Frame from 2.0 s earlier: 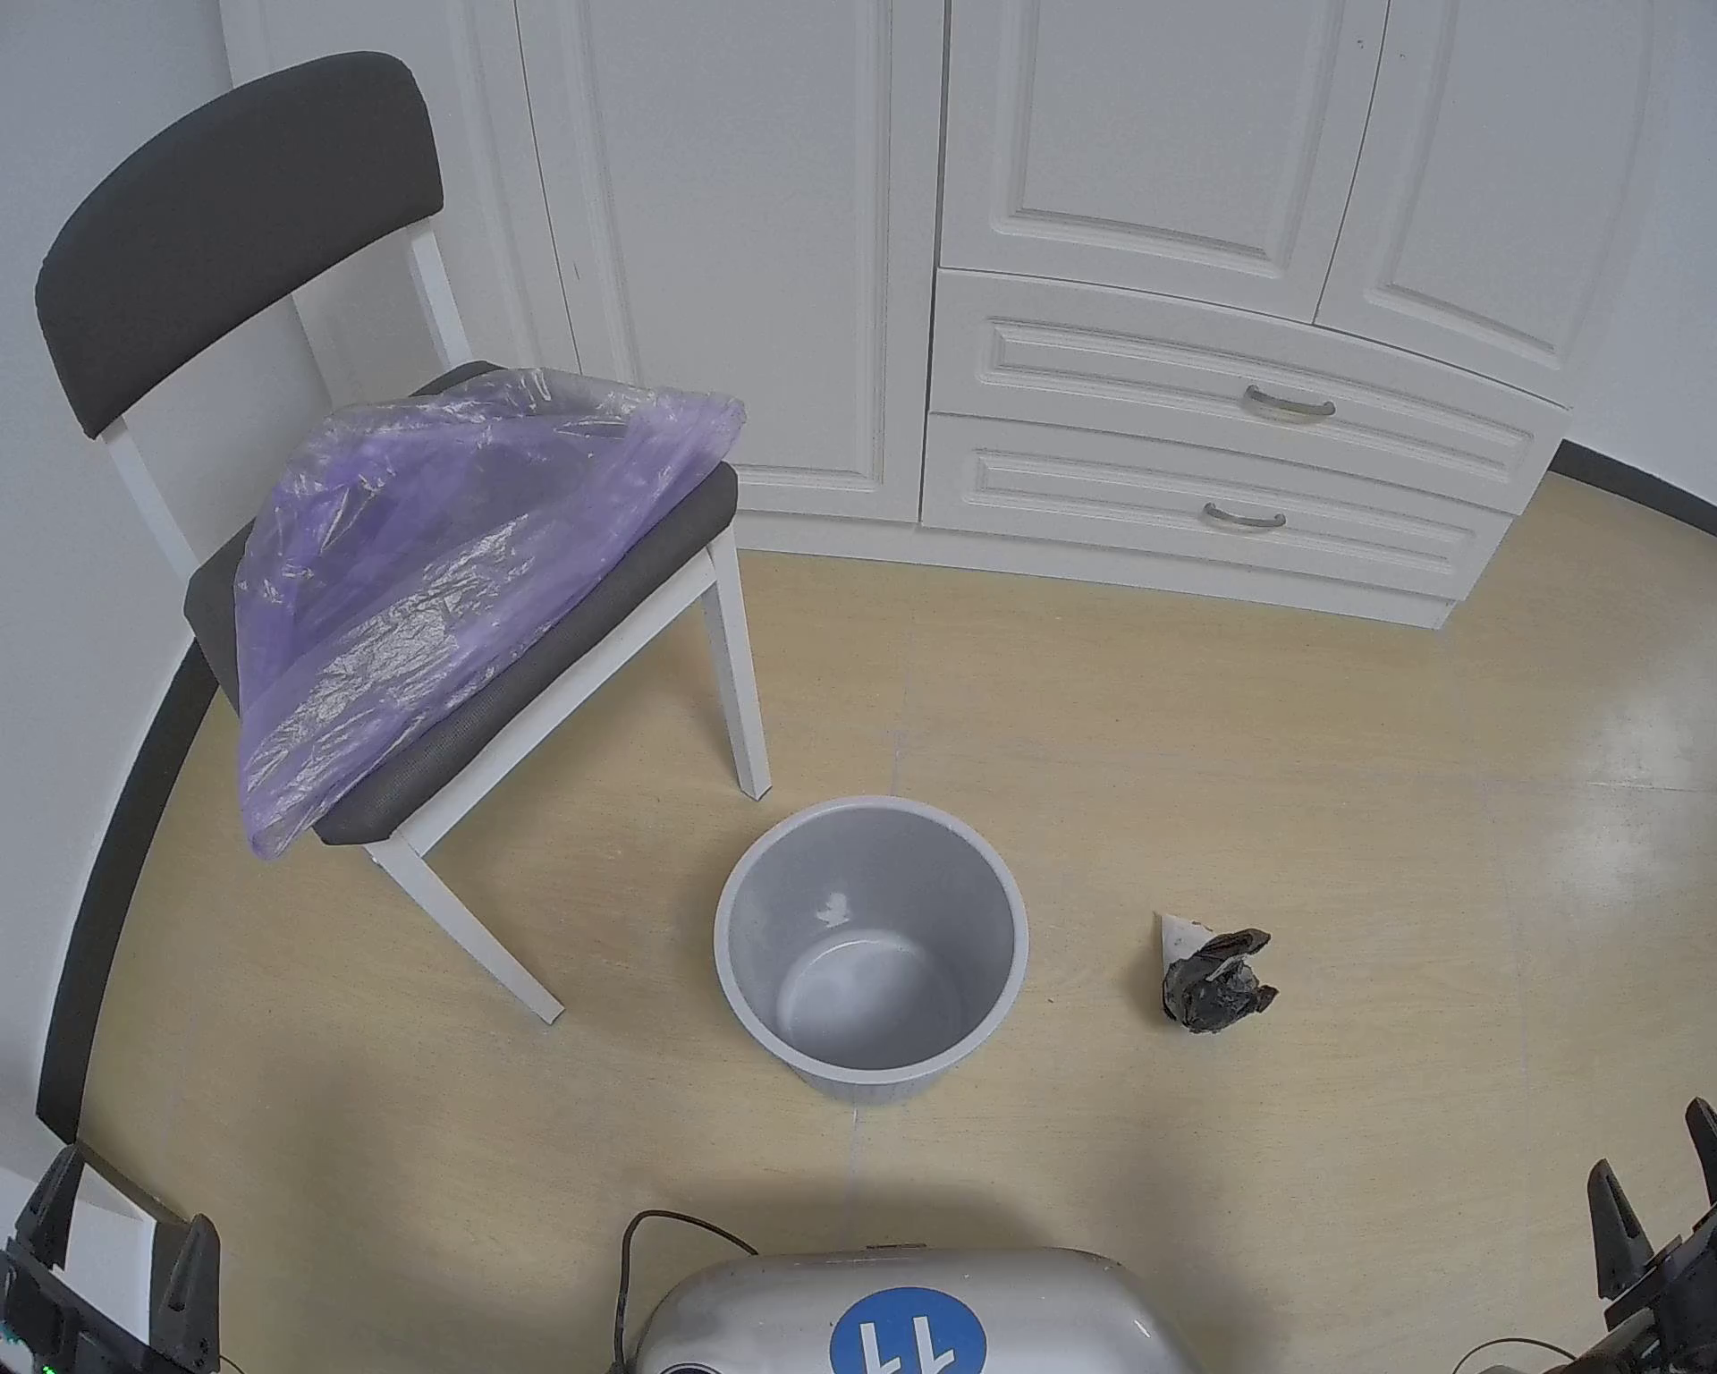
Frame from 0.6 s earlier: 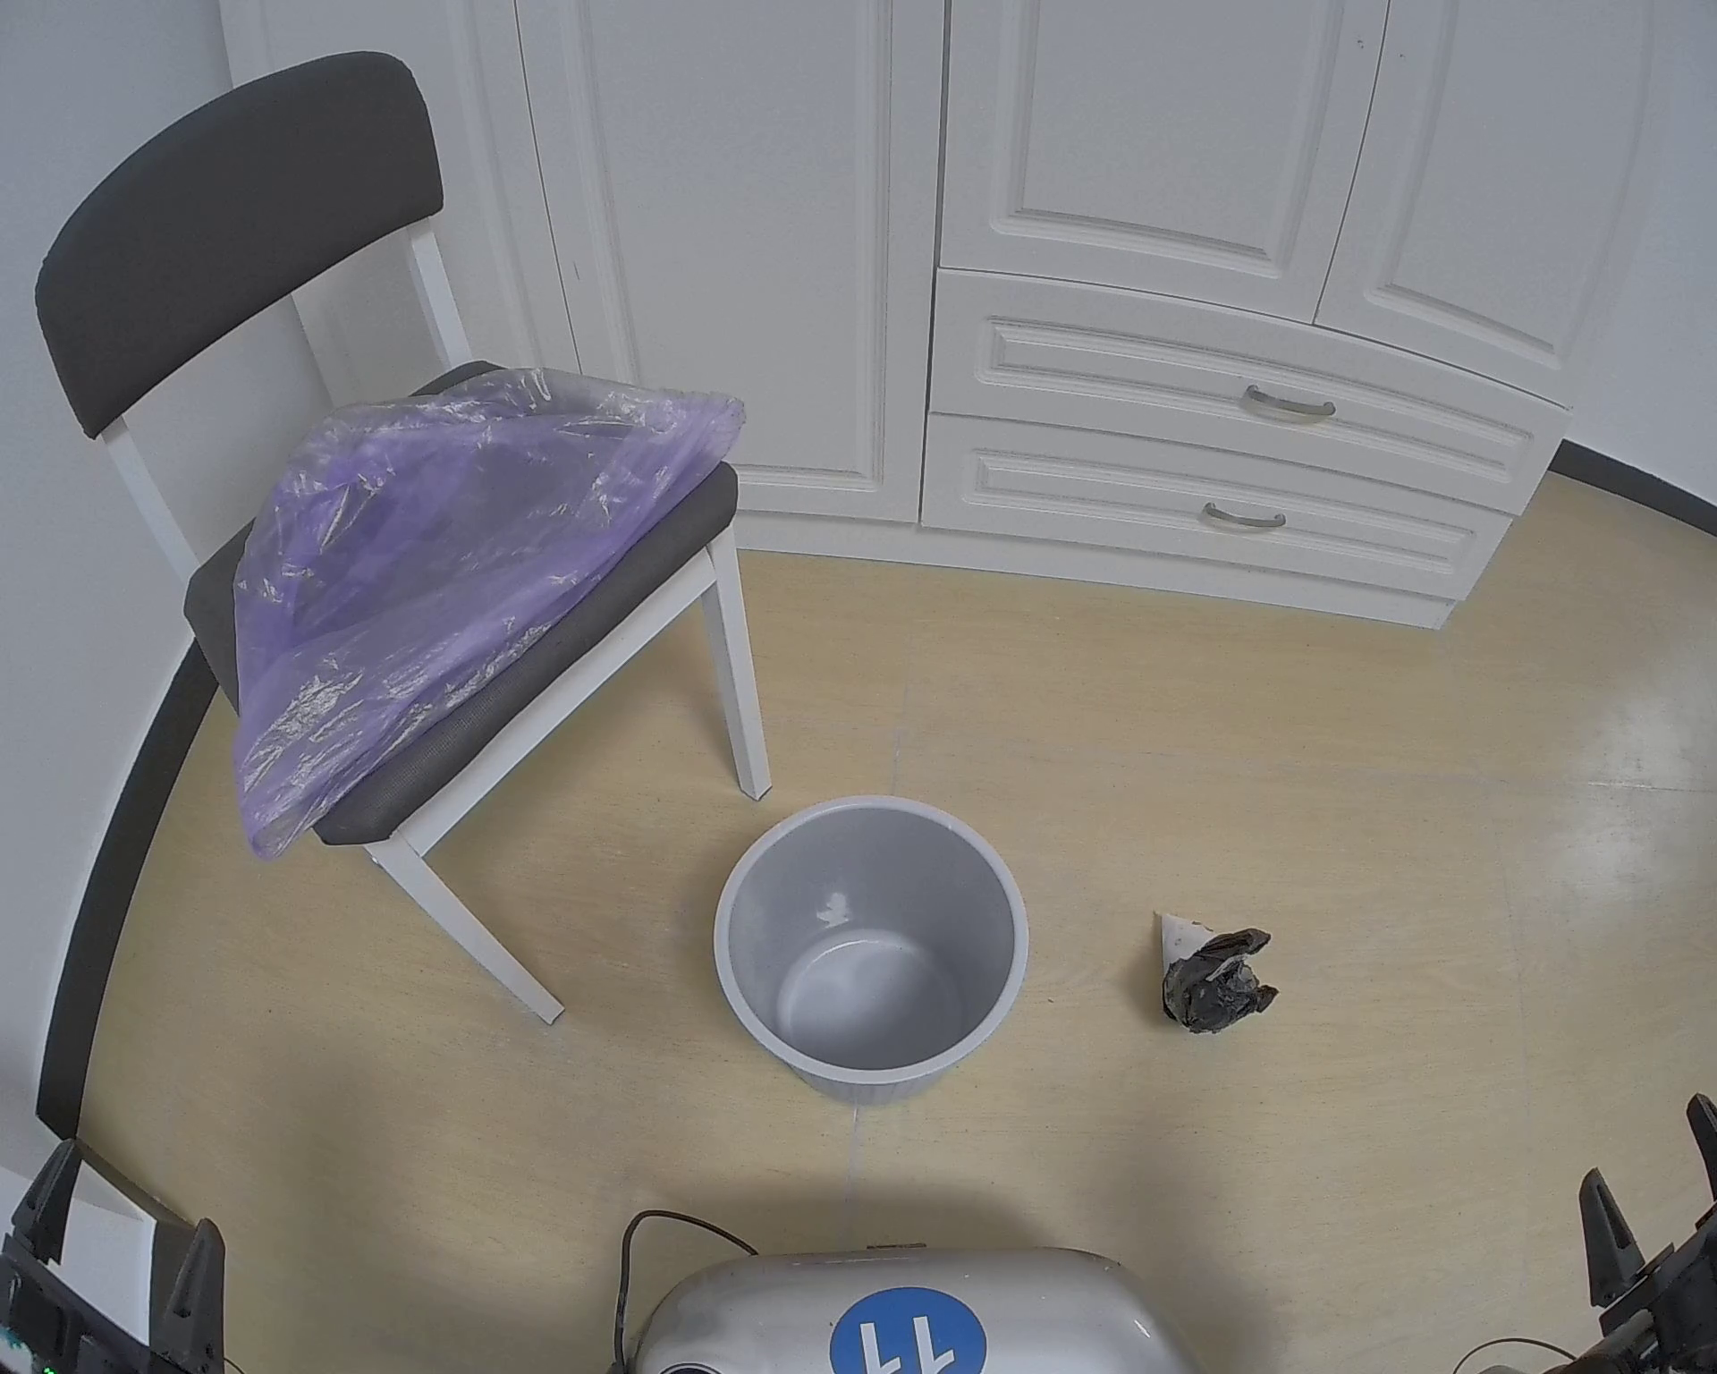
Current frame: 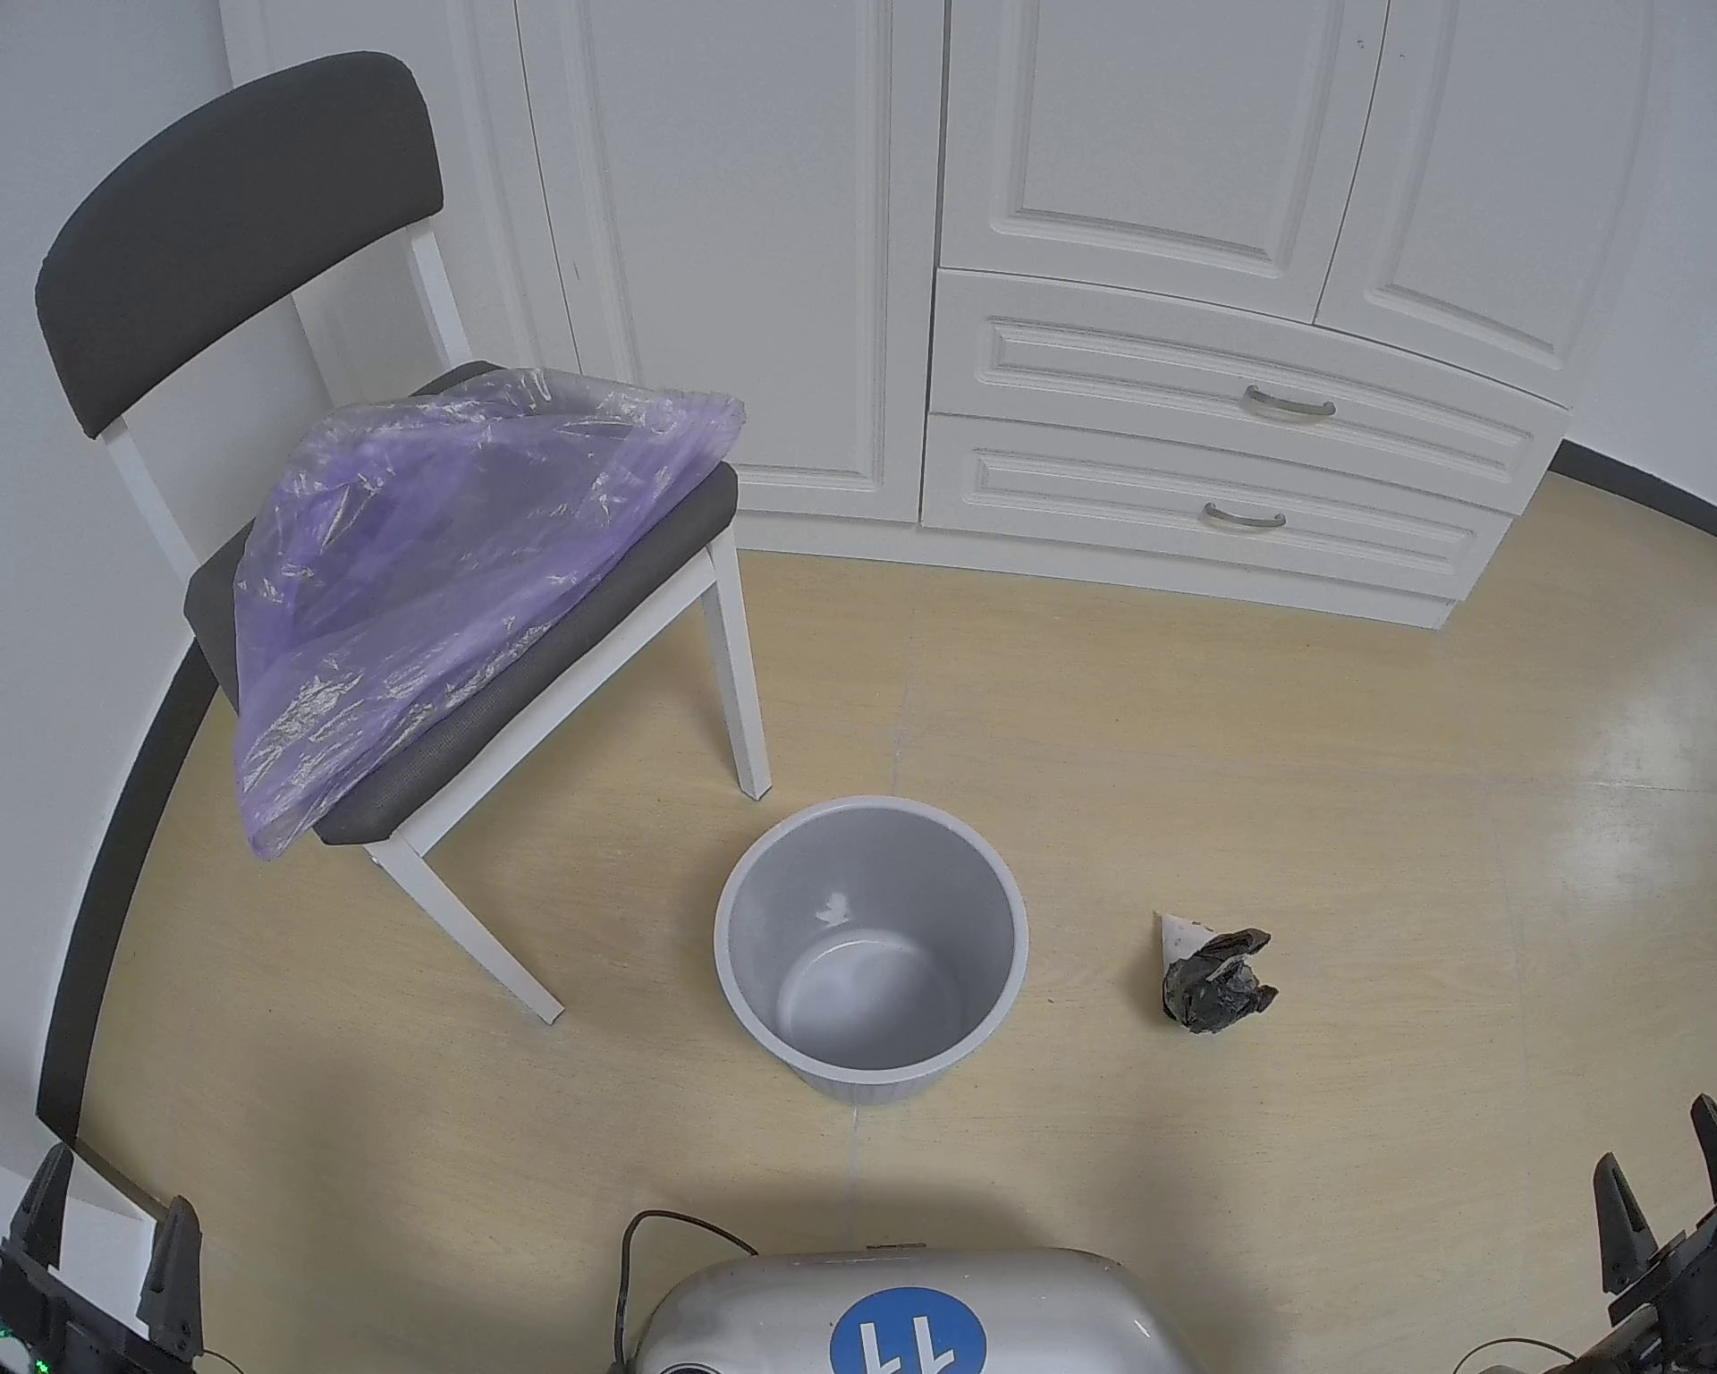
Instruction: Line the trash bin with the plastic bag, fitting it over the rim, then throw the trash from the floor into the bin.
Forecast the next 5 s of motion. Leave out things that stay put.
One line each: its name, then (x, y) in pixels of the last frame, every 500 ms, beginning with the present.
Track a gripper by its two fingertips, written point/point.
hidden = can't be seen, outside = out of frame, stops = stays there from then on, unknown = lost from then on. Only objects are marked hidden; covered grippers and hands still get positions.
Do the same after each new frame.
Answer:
purple plastic bag: (445, 556) (445, 556) (445, 556) (445, 556) (445, 556) (445, 556) (445, 556) (444, 553) (442, 540) (451, 531) (460, 522)
robot's left gripper: (67, 1151)/(180, 1199) (56, 1109)/(197, 1218) (19, 1091)/(134, 1175) outside/(120, 1035) outside/(124, 910) (79, 821)/(209, 926) (138, 758)/(259, 854) (158, 751)/(274, 841) (82, 683)/(196, 754) (139, 674)/(266, 721) (205, 672)/(334, 721)
robot's right gripper: (1607, 1161)/(1696, 1105) (1604, 1163)/(1695, 1101) (1679, 1111)/outside (1702, 857)/outside (1653, 714)/outside (1627, 690)/(1709, 680) (1605, 700)/(1693, 682) (1593, 706)/(1683, 688) (1596, 697)/(1686, 682) (1602, 677)/(1690, 666) (1604, 664)/(1691, 657)

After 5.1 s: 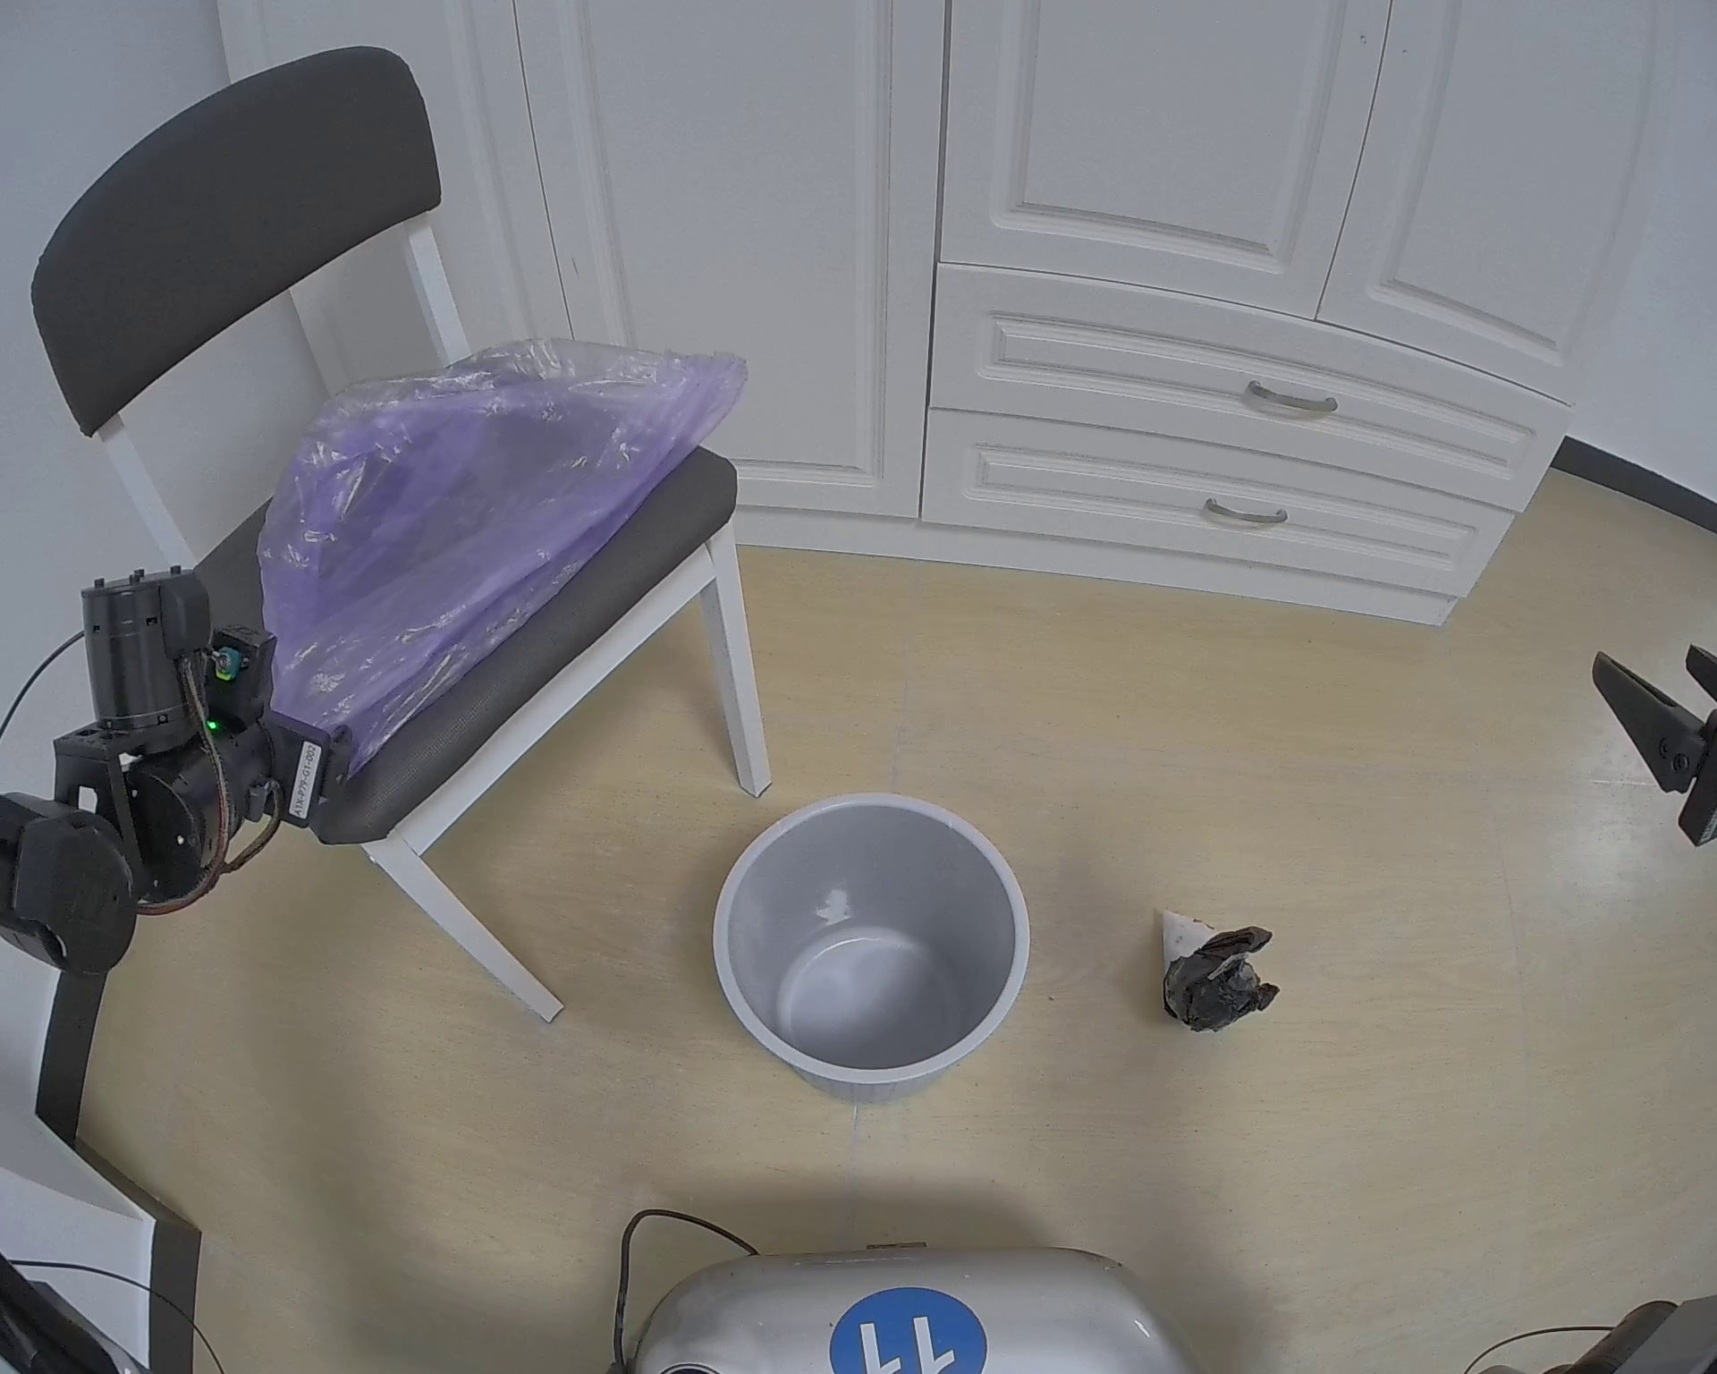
purple plastic bag: (461, 521) (464, 513) (464, 499) (461, 494) (461, 494) (451, 499) (449, 518) (468, 522) (506, 536) (545, 575) (594, 648)
robot's left gripper: (210, 685)/(336, 734) (167, 646)/(292, 687) (133, 616)/(252, 639) (165, 615)/(224, 625) (223, 619)/(230, 619) (230, 653)/(237, 654) (237, 680)/(244, 680) (316, 619)/(323, 619) (413, 579)/(422, 581) (452, 568)/(461, 570) (544, 615)/(555, 619)
robot's right gripper: (1603, 665)/(1690, 658) (1602, 666)/(1690, 658) (1607, 642)/(1692, 641) (1607, 635)/(1691, 636) (1602, 644)/(1687, 637) (1604, 668)/(1694, 653) (1576, 719)/(1673, 692) (1514, 730)/(1618, 677) (1408, 779)/(1522, 713) (1328, 859)/(1452, 777) (1245, 824)/(1382, 756)

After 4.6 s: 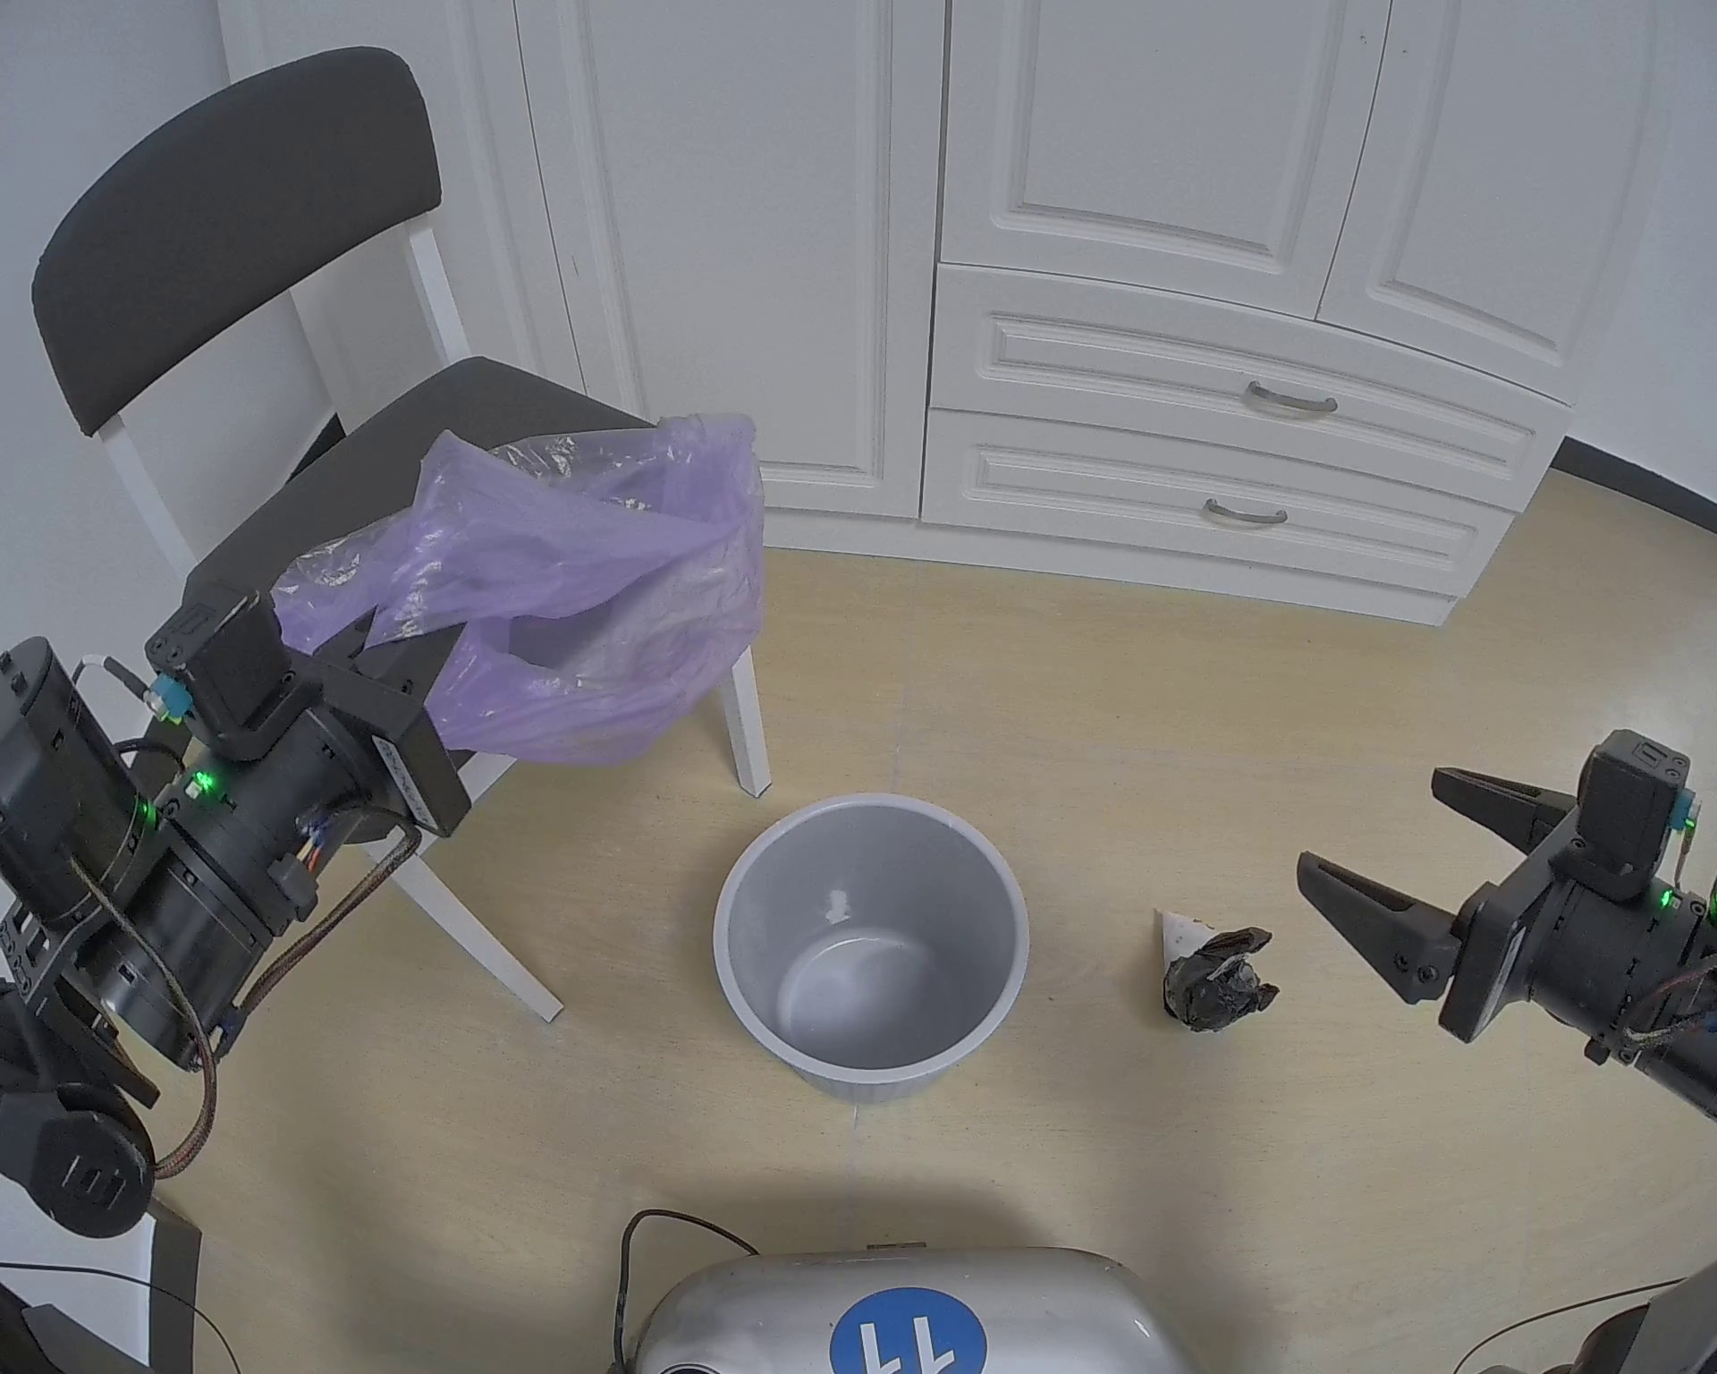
purple plastic bag: (553, 582) (605, 665) (656, 747) (708, 829) (708, 856) (681, 829) (681, 837) (670, 862) (659, 886) (652, 892) (646, 893)
robot's left gripper: (460, 571)/(470, 574) (567, 630)/(577, 635) (594, 655)/(606, 661) (584, 644)/(596, 651) (577, 650)/(589, 657) (581, 667)/(593, 676) (569, 672)/(581, 682) (551, 670)/(563, 682) (505, 642)/(517, 655) (493, 642)/(504, 655) (490, 643)/(501, 656)
robot's right gripper: (1311, 865)/(1438, 783) (1229, 844)/(1368, 773) (1120, 904)/(1267, 835) (1076, 975)/(1219, 909) (1095, 952)/(1227, 907) (1042, 973)/(1168, 937) (989, 955)/(1110, 935) (952, 979)/(1048, 979) (959, 1059)/(1040, 1070) (953, 1032)/(1037, 1043) (938, 1031)/(1028, 1036)

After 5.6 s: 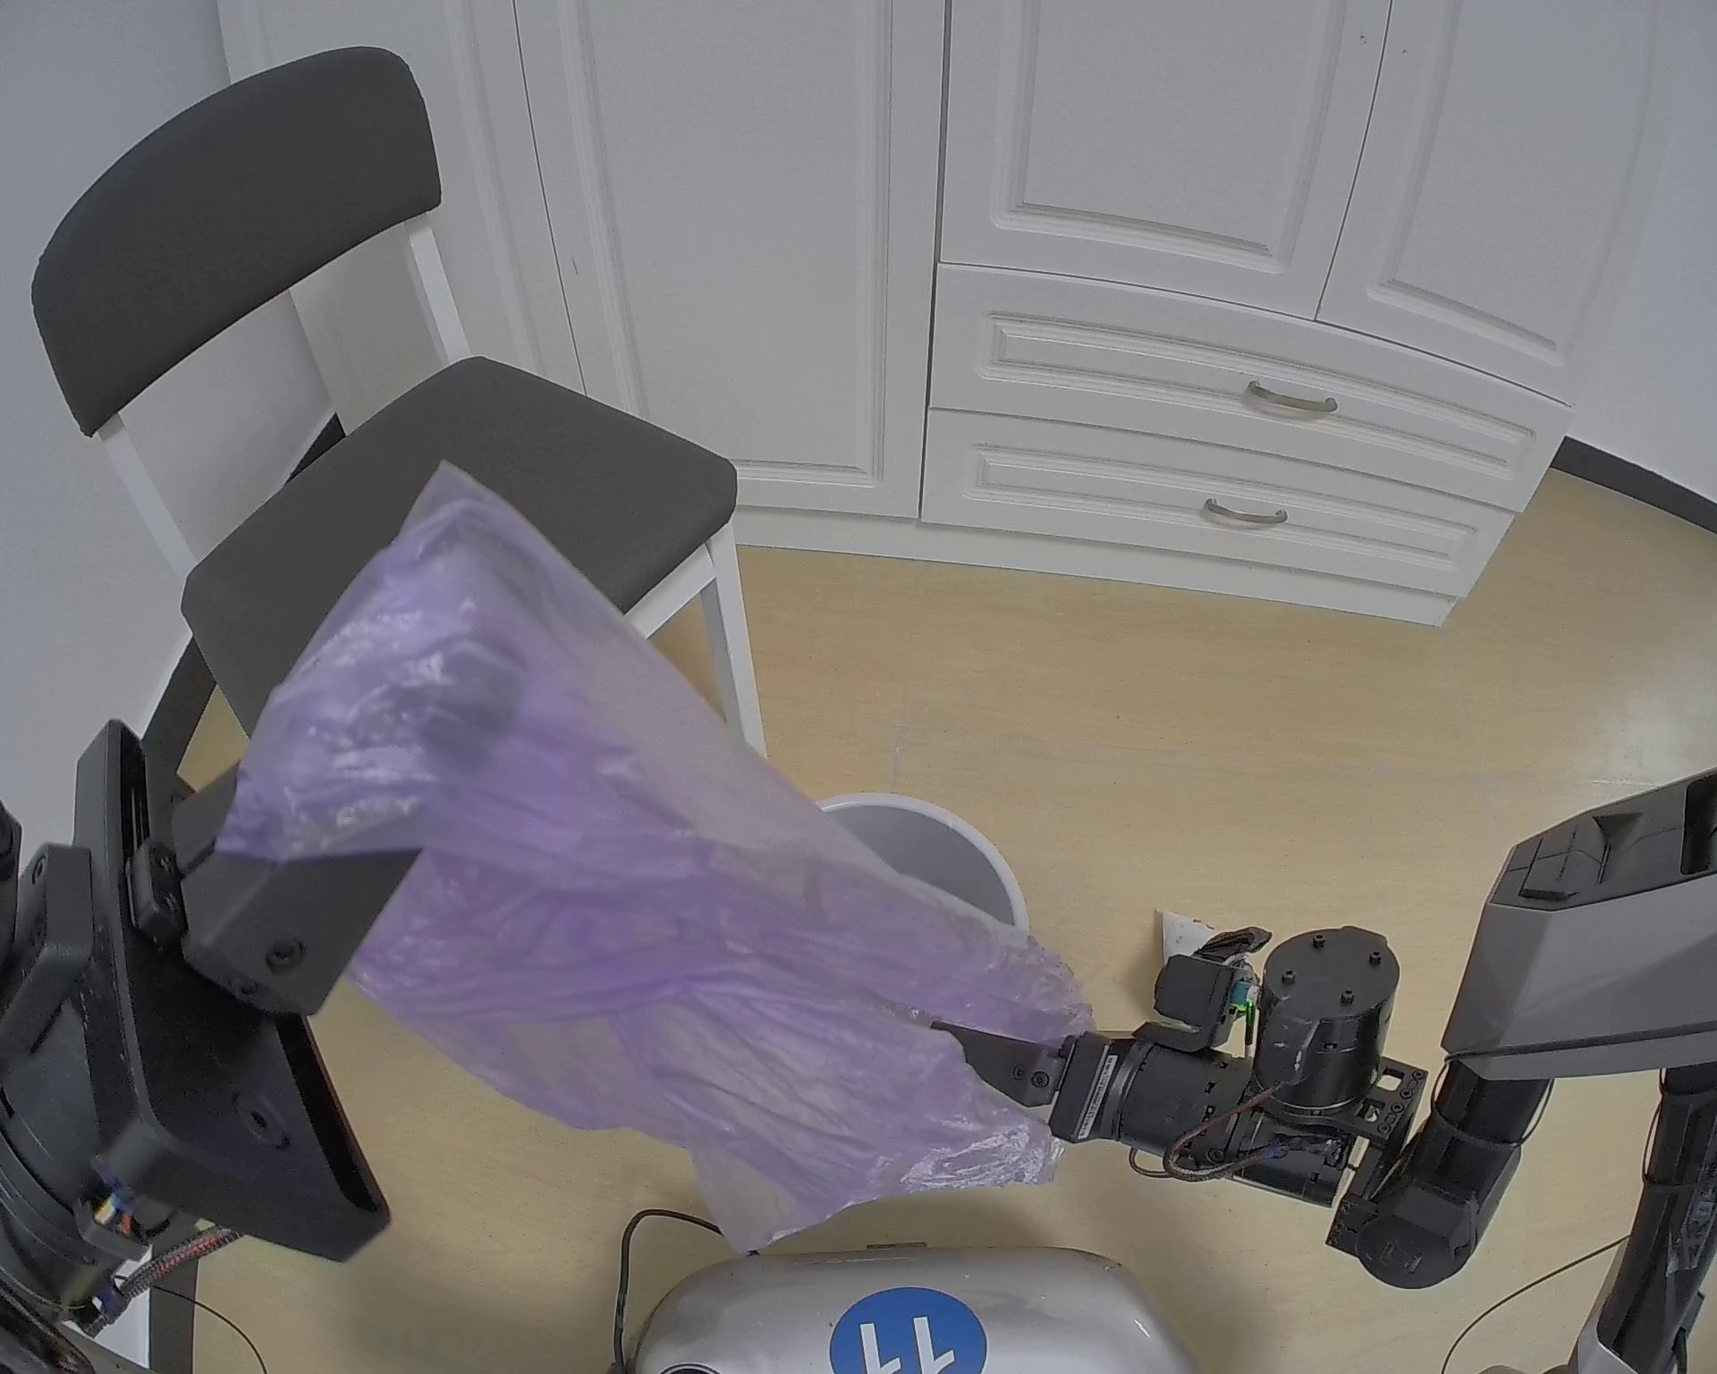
purple plastic bag: (639, 894) (705, 906) (771, 918) (887, 919) (1037, 861) (1082, 859) (1068, 918) (1044, 961) (1025, 894) (1020, 828) (1010, 763)
robot's left gripper: (487, 642)/(498, 655) (492, 645)/(503, 658) (532, 685)/(544, 698) (674, 806)/(688, 819) (809, 917)/(820, 925) (748, 858)/(758, 864) (696, 811)/(706, 816) (682, 799)/(692, 804) (624, 769)/(634, 774) (597, 724)/(606, 728) (581, 637)/(590, 638)
robot's right gripper: (940, 1035)/(1031, 1037) (991, 1026)/(996, 1026) (1032, 956)/(1037, 955) (1158, 776)/(1163, 776) (1298, 590)/(1302, 590) (1381, 593)/(1387, 591) (1441, 825)/(1448, 818) (1420, 891)/(1427, 885) (1441, 882)/(1447, 876) (1452, 830)/(1459, 826) (1443, 729)/(1450, 727)

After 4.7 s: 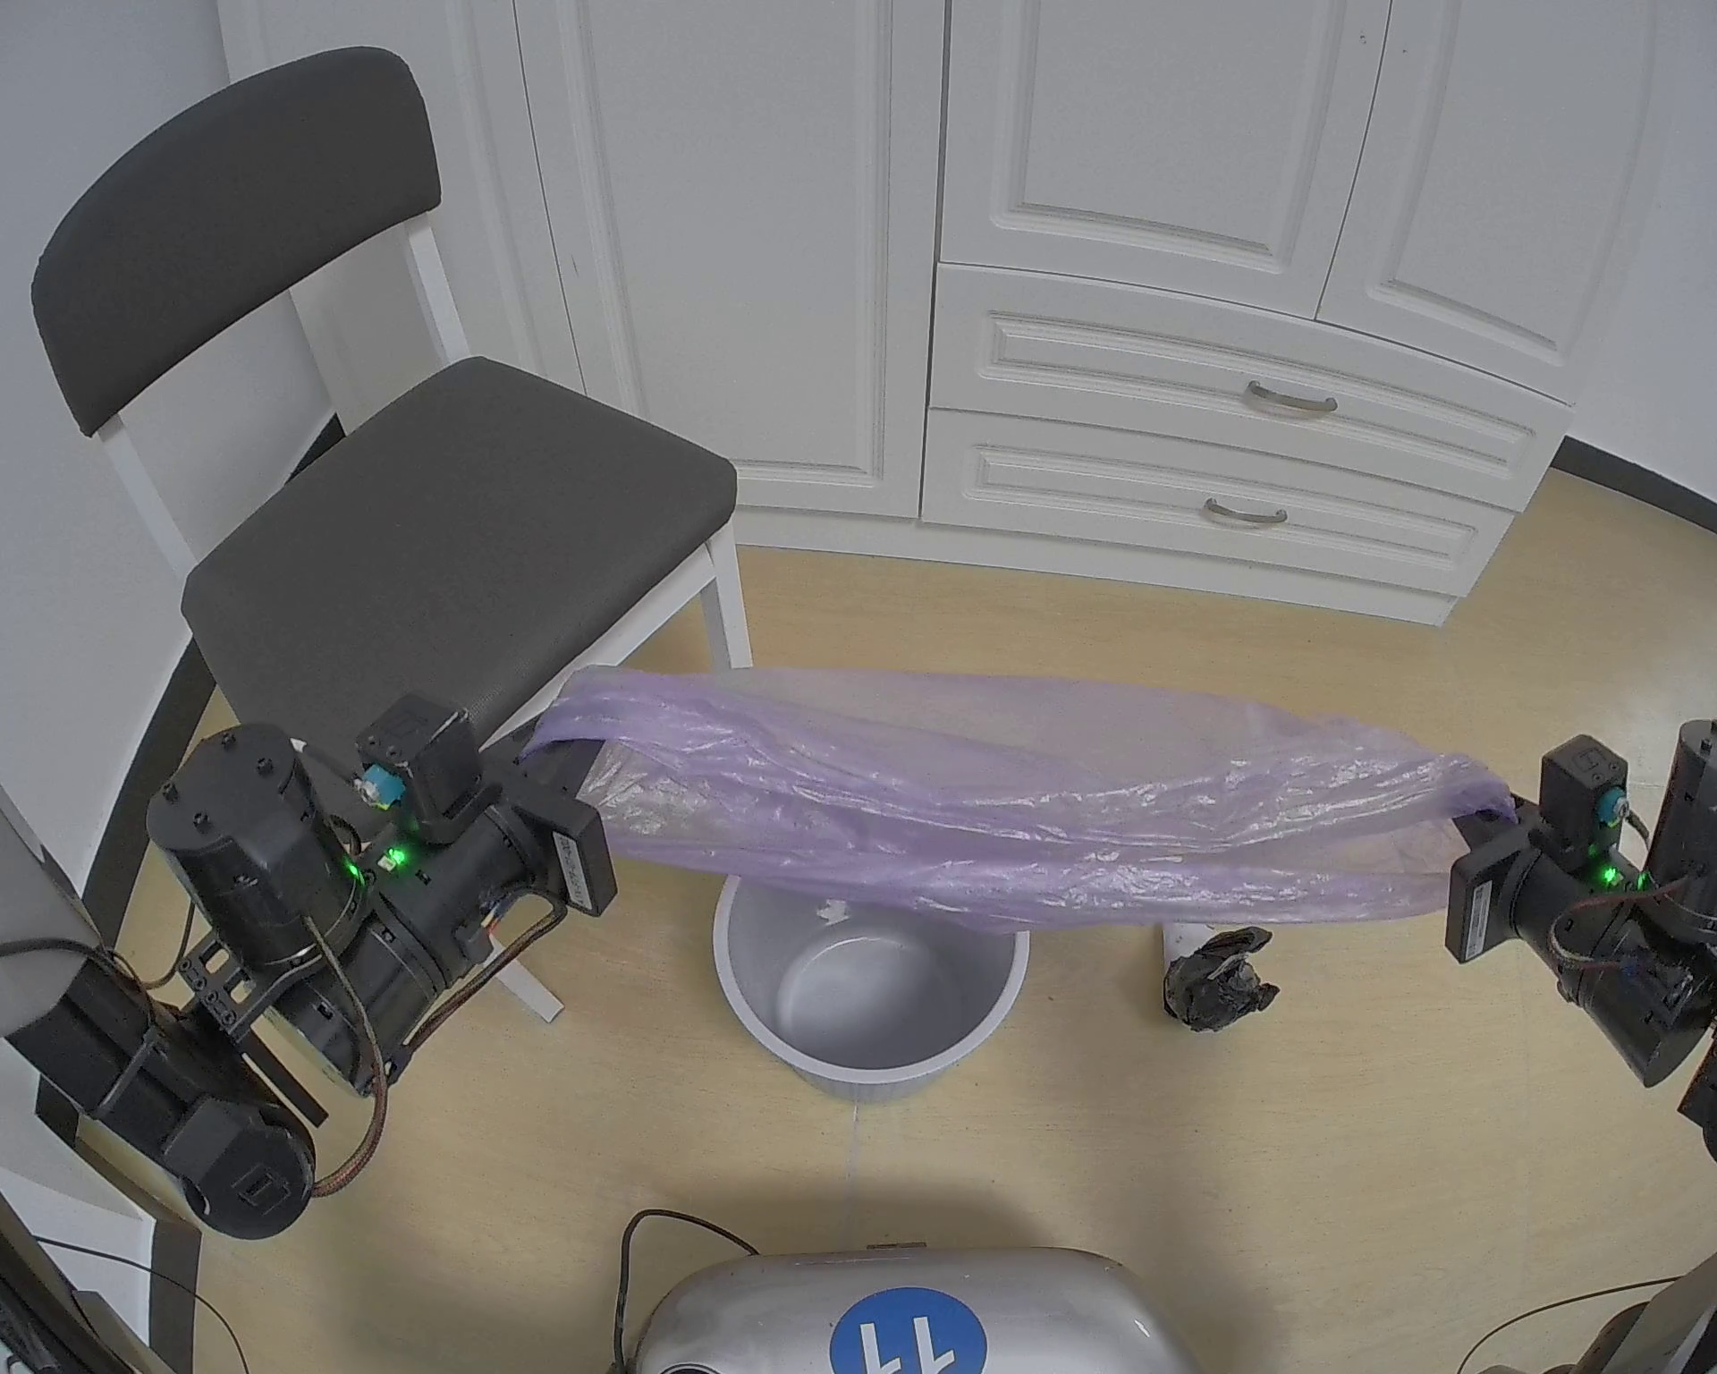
purple plastic bag: (1020, 802) (1004, 737) (986, 682) (971, 650) (971, 709) (987, 806) (1010, 891) (1007, 878) (993, 823) (975, 772) (966, 671)
robot's left gripper: (594, 696)/(604, 699) (580, 640)/(588, 639) (527, 558)/(536, 555) (504, 560)/(511, 557) (497, 582)/(505, 580) (526, 617)/(534, 617) (628, 736)/(637, 741) (585, 697)/(593, 701) (527, 658)/(535, 661) (496, 616)/(504, 617) (481, 540)/(488, 538)
robot's right gripper: (1453, 789)/(1459, 785) (1431, 713)/(1438, 713) (1440, 670)/(1446, 672) (1438, 685)/(1444, 686) (1447, 726)/(1453, 726) (1456, 786)/(1462, 783) (1451, 883)/(1457, 877) (1492, 872)/(1498, 865) (1526, 832)/(1532, 827) (1527, 792)/(1533, 788) (1502, 702)/(1508, 701)

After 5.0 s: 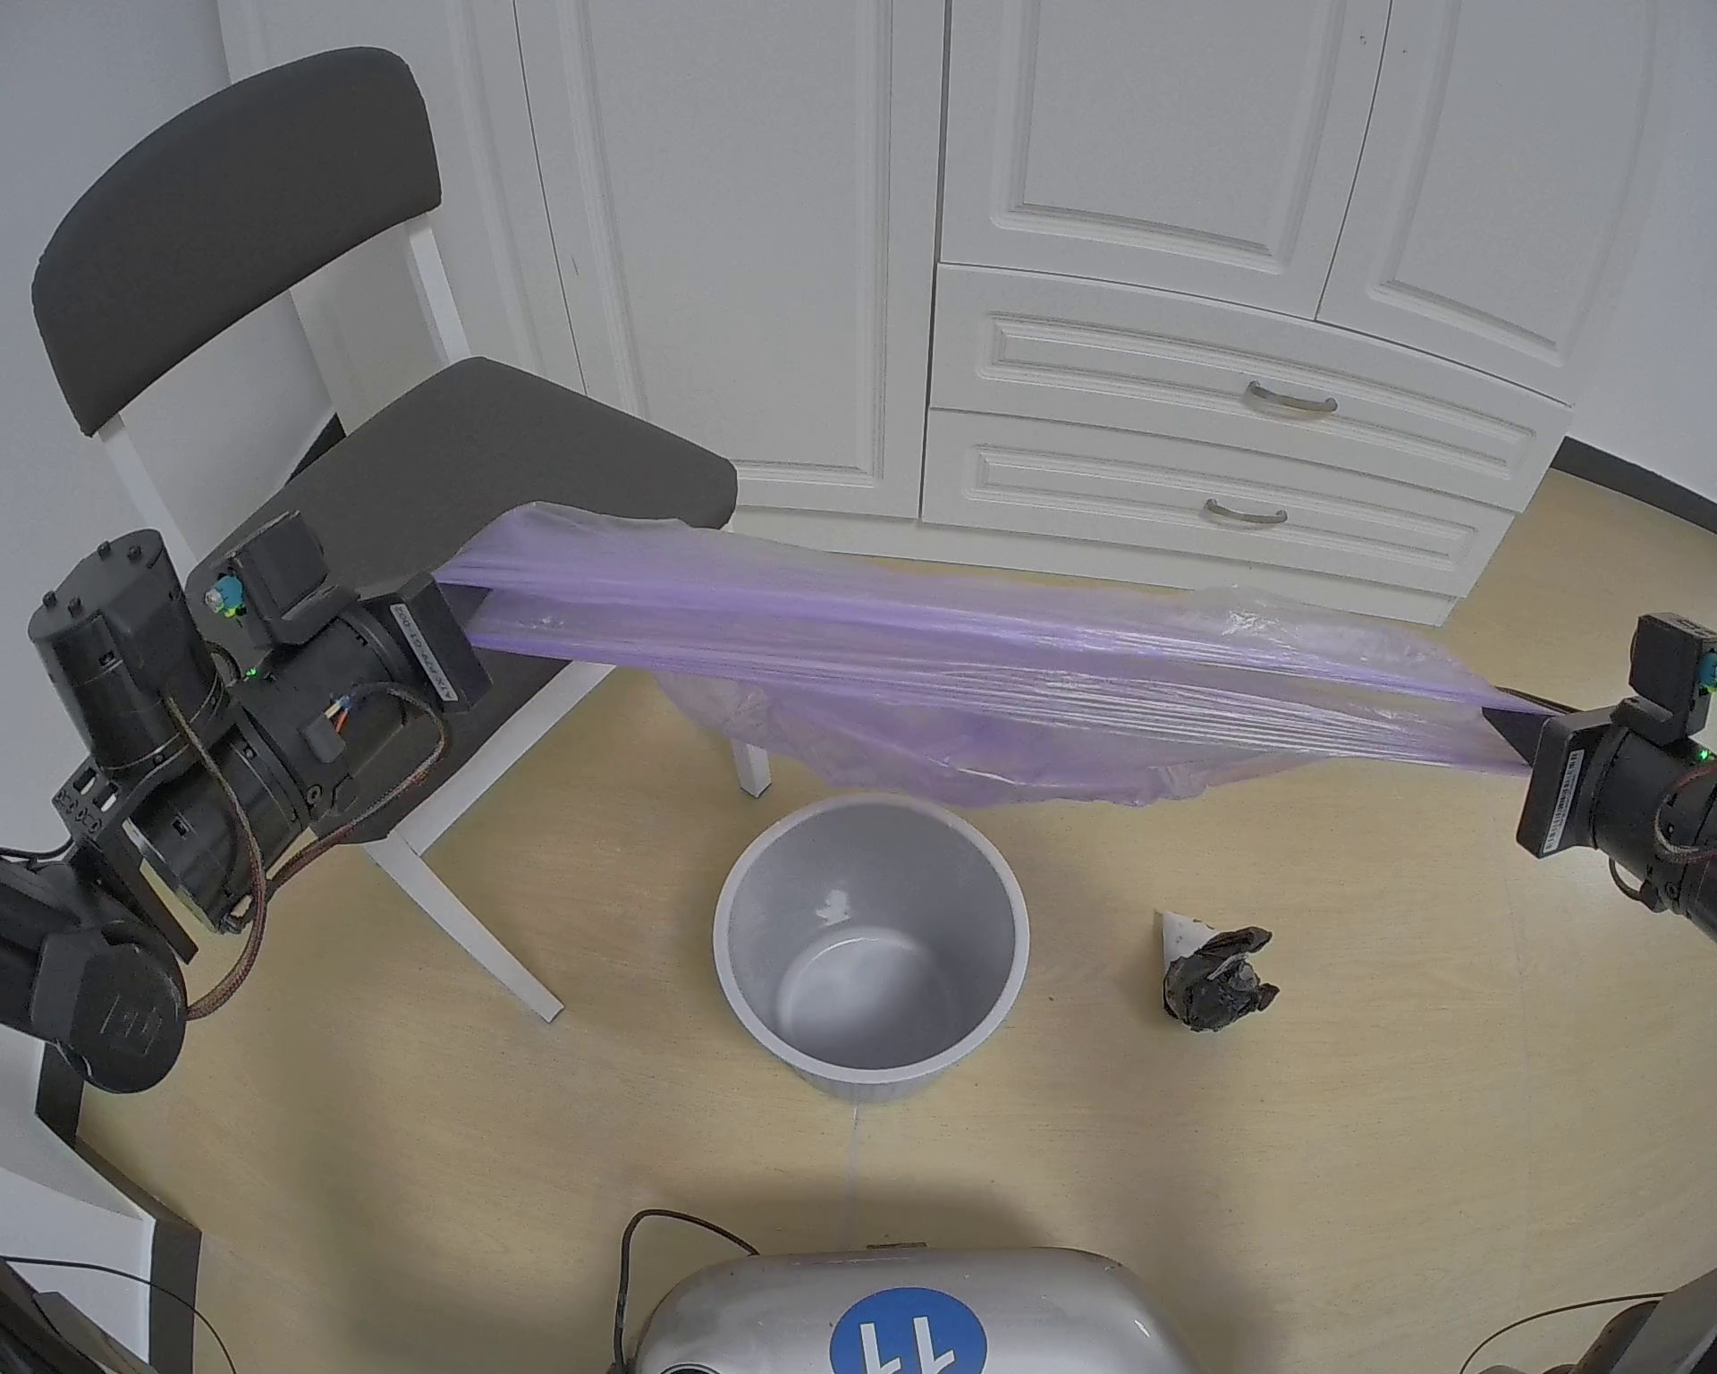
purple plastic bag: (966, 671) (960, 684) (987, 794) (1021, 844) (1056, 894) (1030, 960) (933, 976) (865, 944) (858, 951) (854, 942) (849, 932)
robot's left gripper: (481, 540)/(488, 538) (490, 561)/(496, 559) (581, 605)/(588, 606) (785, 725)/(795, 728) (878, 737)/(890, 739) (889, 822)/(901, 825) (828, 771)/(838, 769) (822, 737)/(832, 734) (805, 740)/(814, 735) (792, 741)/(800, 736) (808, 764)/(815, 760)
robot's right gripper: (1502, 702)/(1508, 701) (1492, 730)/(1498, 729) (1448, 718)/(1453, 714) (1279, 772)/(1284, 766) (1208, 888)/(1215, 880) (1106, 813)/(1115, 810) (1030, 822)/(1039, 822) (973, 845)/(981, 847) (967, 832)/(975, 835) (941, 802)/(948, 807) (923, 800)/(928, 805)

